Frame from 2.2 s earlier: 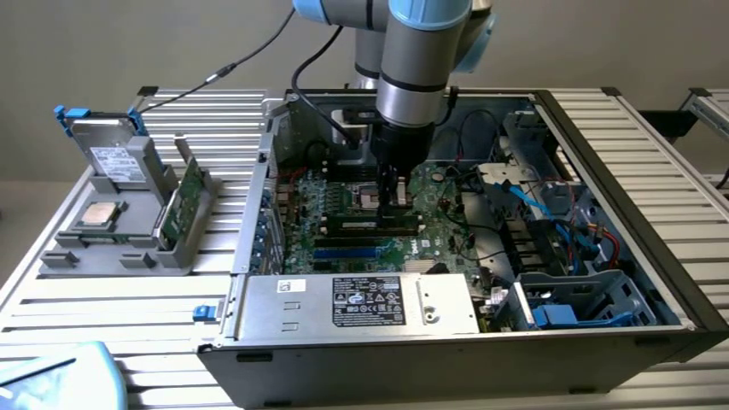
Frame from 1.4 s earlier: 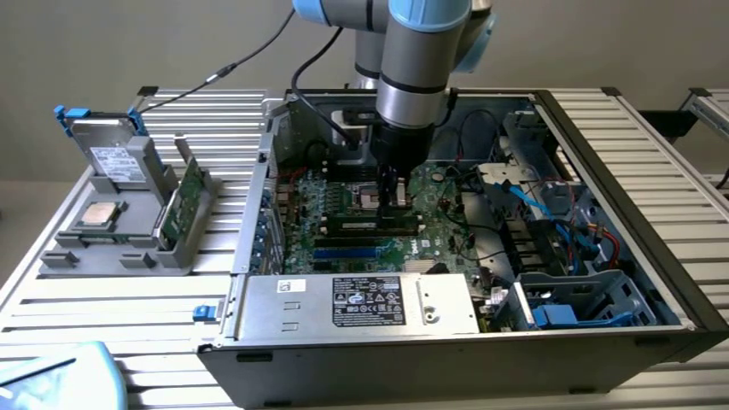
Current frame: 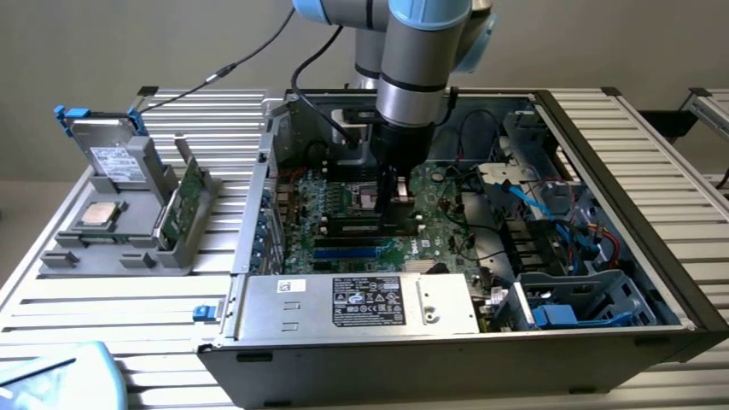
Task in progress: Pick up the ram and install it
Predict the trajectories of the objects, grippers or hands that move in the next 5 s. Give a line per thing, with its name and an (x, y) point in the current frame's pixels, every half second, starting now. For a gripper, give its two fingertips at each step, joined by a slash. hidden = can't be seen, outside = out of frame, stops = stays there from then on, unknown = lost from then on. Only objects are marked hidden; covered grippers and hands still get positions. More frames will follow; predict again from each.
gripper: (381, 215)/(385, 231) (381, 206)/(386, 225) (380, 197)/(384, 217) (380, 196)/(384, 215) (380, 196)/(384, 215) (380, 196)/(384, 215) (380, 200)/(383, 212) (382, 205)/(382, 206) stops

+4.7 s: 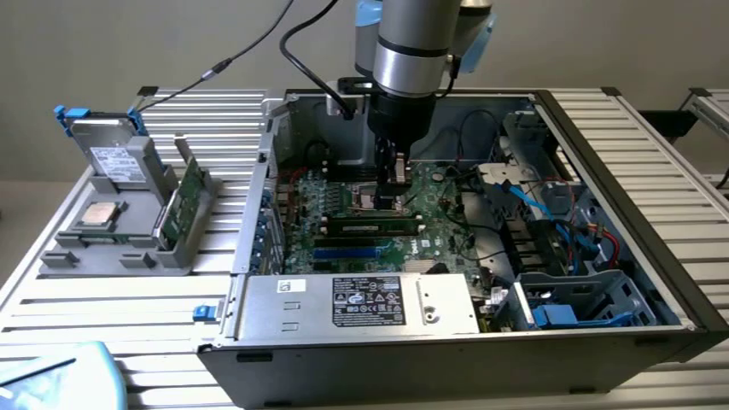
gripper: (382, 206)/(382, 206) (383, 206)/(383, 206) (393, 206)/(393, 206) (394, 207)/(394, 207) (394, 211)/(394, 211) (397, 215)/(397, 215) (398, 218)/(398, 218) (398, 220)/(398, 221) (398, 220)/(398, 220) (391, 219)/(391, 220) (384, 219)/(384, 219)

